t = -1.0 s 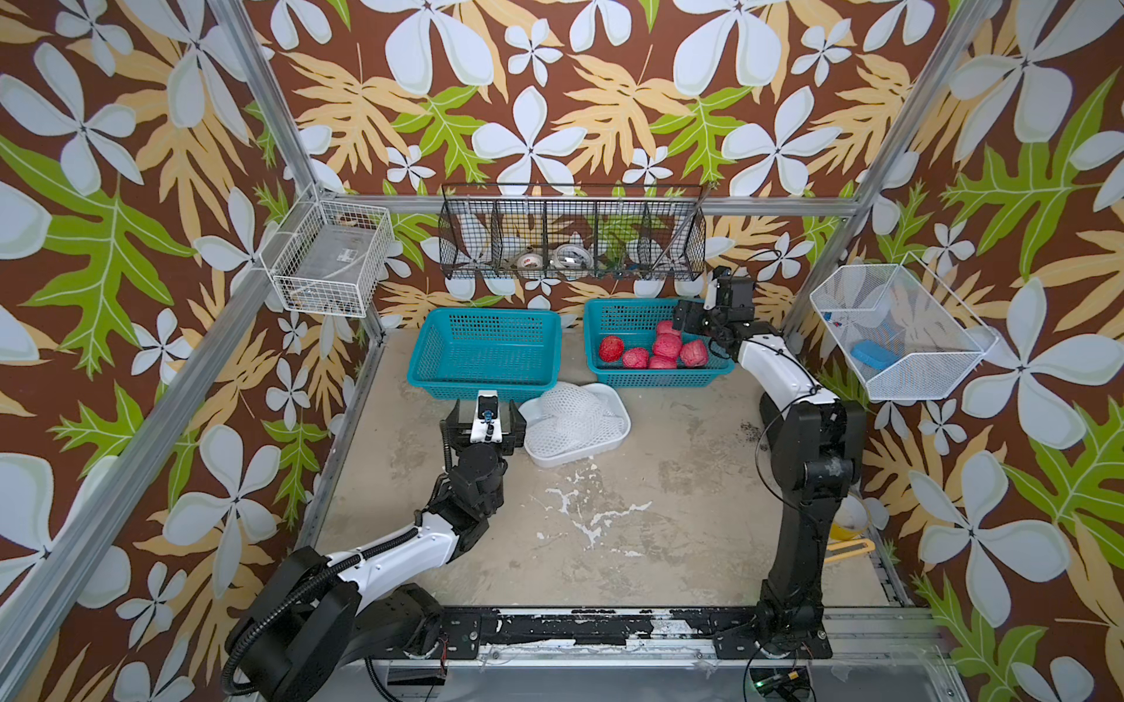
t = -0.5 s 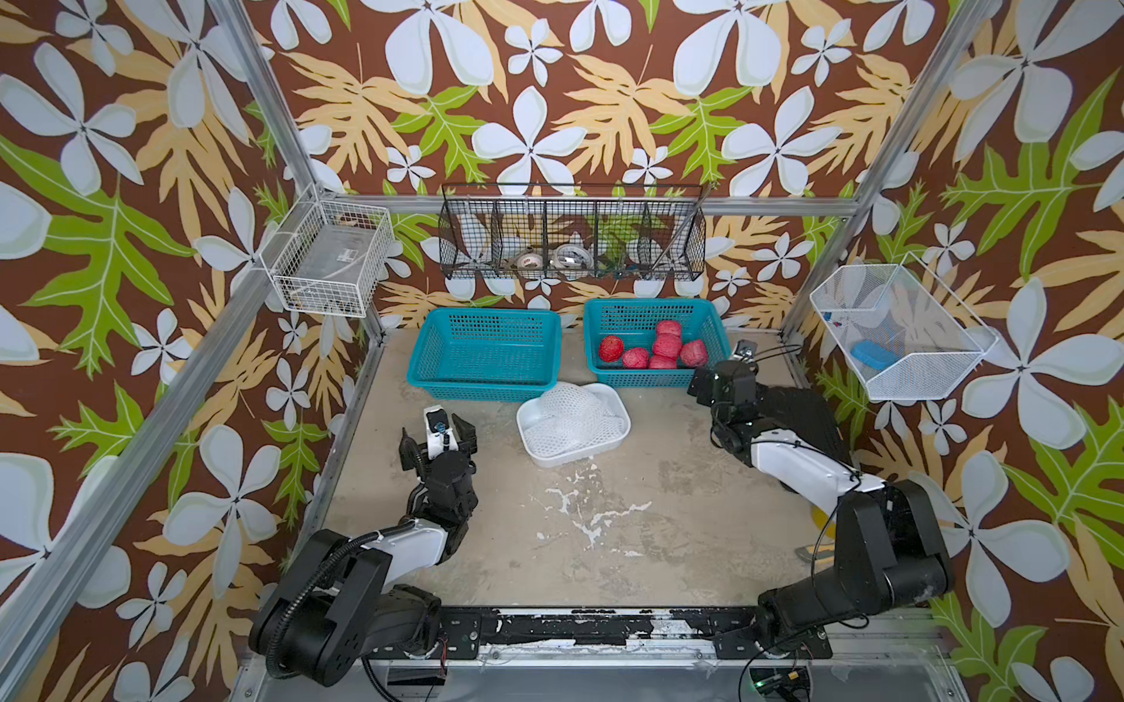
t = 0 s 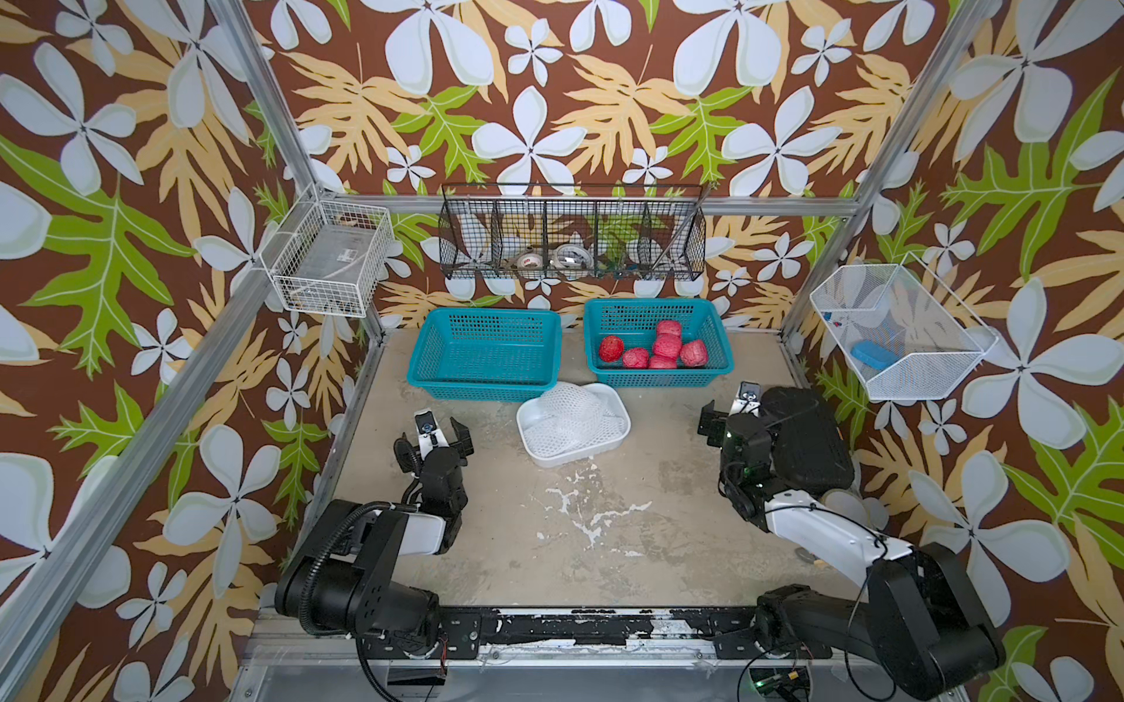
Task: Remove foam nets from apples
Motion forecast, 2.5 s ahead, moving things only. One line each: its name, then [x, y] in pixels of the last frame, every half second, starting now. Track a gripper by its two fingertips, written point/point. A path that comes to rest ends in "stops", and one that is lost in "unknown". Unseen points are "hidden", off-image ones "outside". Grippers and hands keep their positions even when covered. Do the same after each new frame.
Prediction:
robot's right gripper: [714, 403]/[763, 411] [738, 417]/[786, 432] [735, 424]/[782, 437] [713, 406]/[759, 411] [714, 437]/[760, 440] [715, 426]/[761, 428]

